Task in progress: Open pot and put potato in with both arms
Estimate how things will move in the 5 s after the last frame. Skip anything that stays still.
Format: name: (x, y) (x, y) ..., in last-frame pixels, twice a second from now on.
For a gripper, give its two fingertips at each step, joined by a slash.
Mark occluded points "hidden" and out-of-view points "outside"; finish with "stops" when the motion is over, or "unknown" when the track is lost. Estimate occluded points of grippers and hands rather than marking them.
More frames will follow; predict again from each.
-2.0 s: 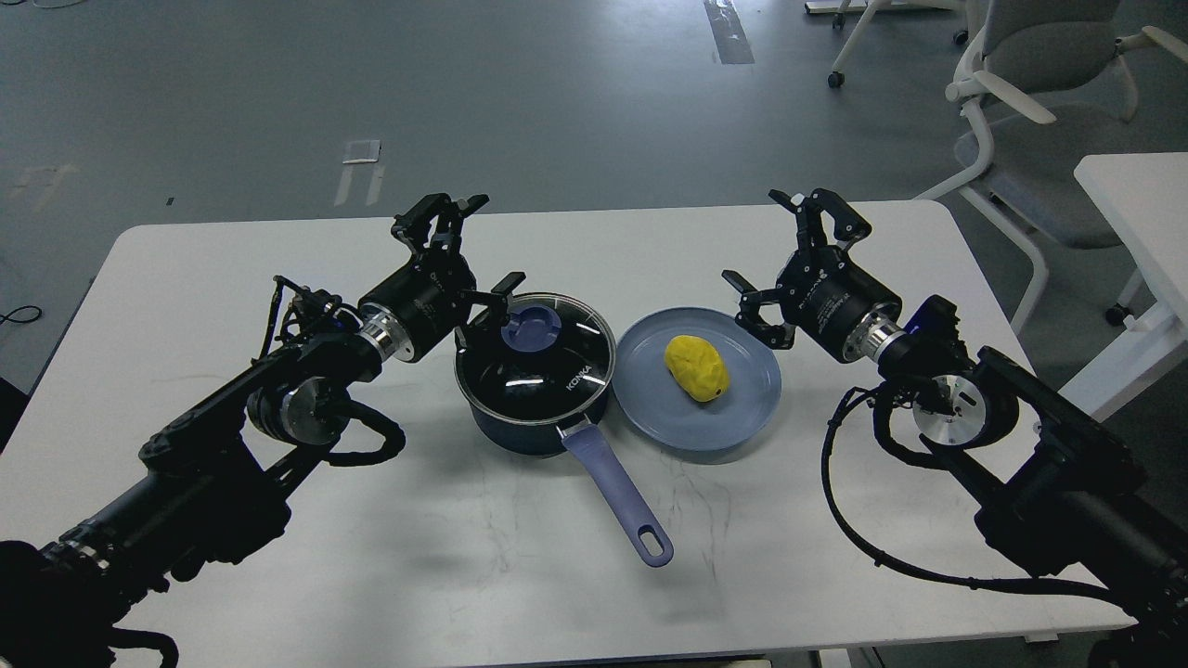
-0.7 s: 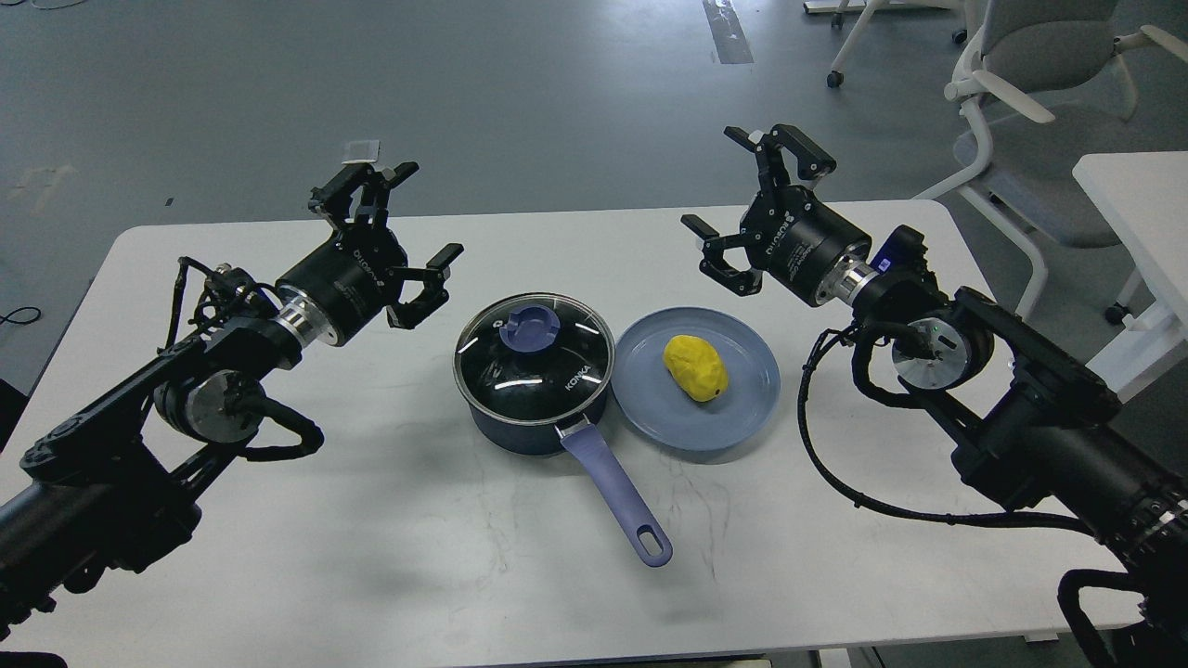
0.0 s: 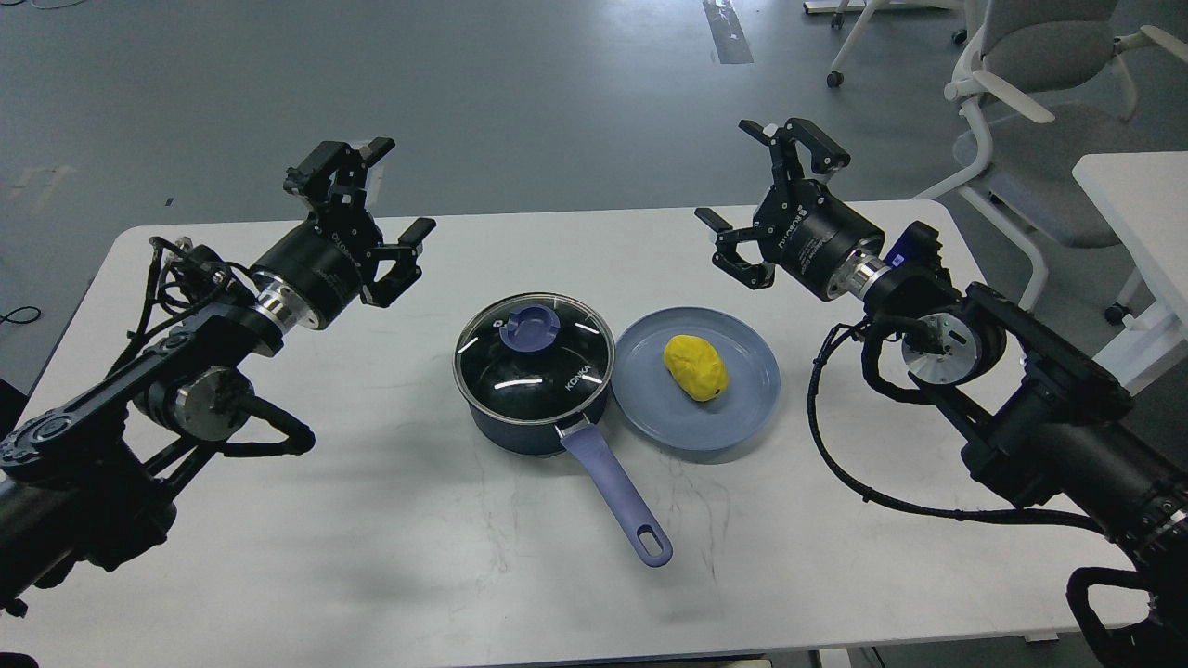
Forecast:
glass pot lid with blue knob: (535, 356) (535, 356) (535, 356) (535, 356) (535, 356) (535, 356) (535, 356) (528, 340) (461, 288) (324, 376) (350, 396)
robot's left gripper: (374, 135)/(416, 208) (556, 213)/(514, 200) (578, 341)/(536, 279) (599, 348)/(557, 289) (588, 342)/(545, 285) (574, 350)/(532, 295) (566, 349)/(539, 313) (555, 329)/(536, 305) (466, 241)/(444, 215) (332, 361)/(307, 341) (378, 376)/(335, 348)
robot's right gripper: (748, 127)/(705, 206) (821, 124)/(768, 198) (848, 131)/(793, 203) (854, 131)/(798, 202) (857, 130)/(801, 202) (858, 134)/(802, 205) (860, 136)/(804, 207) (859, 137)/(804, 208) (855, 135)/(801, 207) (853, 137)/(799, 209) (868, 138)/(815, 210)

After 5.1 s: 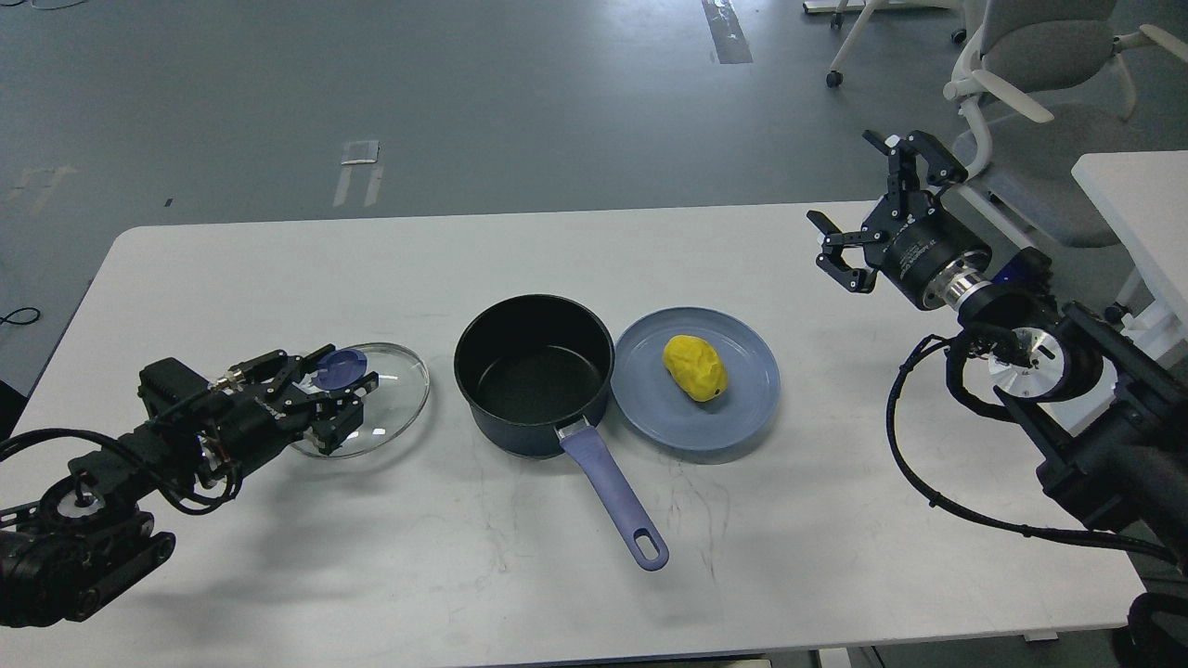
yellow potato: (696, 367) (696, 367) (696, 367) (696, 367) (696, 367) (695, 367) (680, 350) (643, 297) (543, 311) (546, 363) (555, 399)
robot's left gripper: (375, 384)/(328, 356) (368, 355)/(311, 335) (305, 109)/(273, 143) (305, 31)/(331, 115) (355, 96)/(390, 177) (350, 115)/(385, 193) (341, 120)/(376, 198) (343, 124)/(377, 201) (339, 121)/(374, 198) (320, 111)/(360, 189) (312, 139)/(362, 214)
robot's right gripper: (870, 138)/(817, 210) (868, 132)/(817, 206) (788, 175)/(802, 231) (726, 308)/(777, 305) (685, 357)/(736, 343) (672, 363)/(714, 351) (677, 350)/(695, 343) (635, 268)/(653, 260) (498, 321)/(550, 288) (498, 178)/(549, 203) (730, 92)/(686, 167)

